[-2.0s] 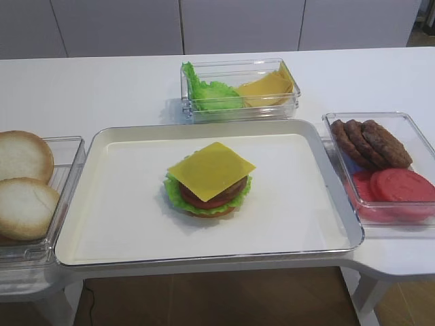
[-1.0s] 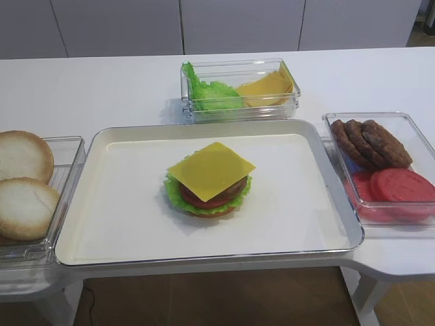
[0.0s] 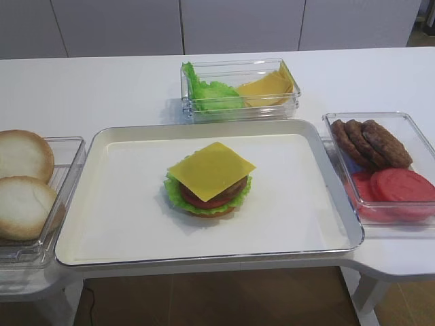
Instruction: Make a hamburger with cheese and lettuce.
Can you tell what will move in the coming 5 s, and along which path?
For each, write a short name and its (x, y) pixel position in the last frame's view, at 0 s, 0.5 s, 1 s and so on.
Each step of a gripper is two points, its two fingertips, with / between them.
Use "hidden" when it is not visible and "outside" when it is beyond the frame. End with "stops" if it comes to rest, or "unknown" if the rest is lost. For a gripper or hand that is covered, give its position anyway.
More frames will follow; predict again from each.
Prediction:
sesame top bun: hidden hidden hidden hidden hidden hidden hidden (177, 119) (190, 124) (191, 133) (193, 138)
robot's left gripper: outside outside outside outside outside outside (94, 69)/(101, 74) (171, 94)/(176, 99) (180, 91)/(185, 97) (183, 108)/(187, 113) (183, 108)/(188, 113)

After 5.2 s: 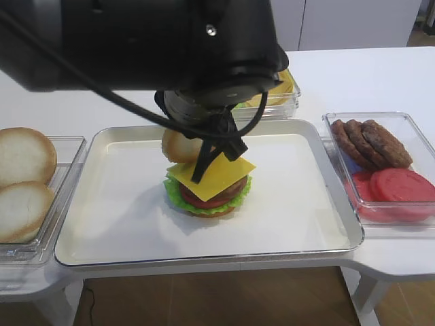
sesame top bun: (194, 138) (193, 134) (194, 138) (195, 139) (196, 139) (197, 140) (199, 140) (202, 143) (204, 148) (206, 151) (207, 153)
robot's left gripper: (183, 108)/(188, 113) (183, 103)/(187, 108) (186, 108)/(190, 114) (185, 108)/(190, 115) (187, 109)/(193, 116) (186, 108)/(194, 118) (187, 108)/(199, 124) (188, 117)/(201, 132) (188, 123)/(201, 138) (189, 131)/(203, 146) (190, 136)/(205, 151)

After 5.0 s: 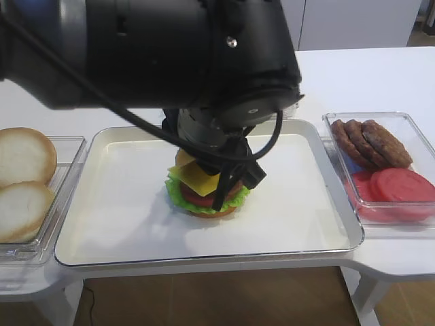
robot's left gripper: (190, 137)/(205, 151) (197, 141)/(215, 160) (198, 142)/(216, 161) (196, 120)/(216, 137) (153, 104)/(174, 115) (150, 103)/(170, 113) (158, 121)/(177, 130) (160, 126)/(178, 136) (155, 130)/(173, 140) (159, 130)/(178, 140) (154, 127)/(172, 137)

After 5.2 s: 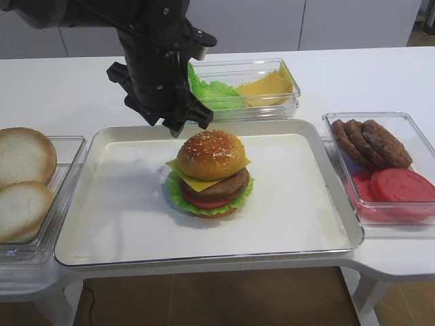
sesame top bun: (211, 155) (211, 157) (210, 159) (210, 161) (210, 163) (209, 164) (209, 165) (209, 167) (209, 168) (209, 168) (209, 172)
burger stack with cheese and lettuce: (210, 183) (209, 187) (209, 190) (209, 192) (208, 193) (208, 194) (208, 195) (208, 197) (208, 197) (208, 197) (209, 202)
robot's left gripper: (155, 120)/(173, 130) (179, 111)/(198, 119) (198, 121)/(217, 126) (193, 129)/(212, 134) (193, 122)/(213, 126) (192, 125)/(212, 129) (188, 132)/(208, 136) (183, 133)/(204, 137) (189, 125)/(209, 129) (183, 133)/(203, 138) (183, 138)/(203, 142)

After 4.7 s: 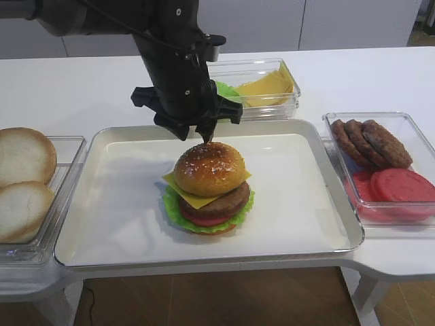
sesame top bun: (209, 169) (209, 175) (209, 181) stops
burger stack with cheese and lettuce: (209, 198) (209, 204) (209, 211) stops
robot's left gripper: (185, 135)/(205, 139) (184, 141)/(204, 146) (184, 146)/(205, 151) (184, 128)/(204, 133) (161, 91)/(187, 99) (82, 44)/(111, 52) outside outside outside outside outside

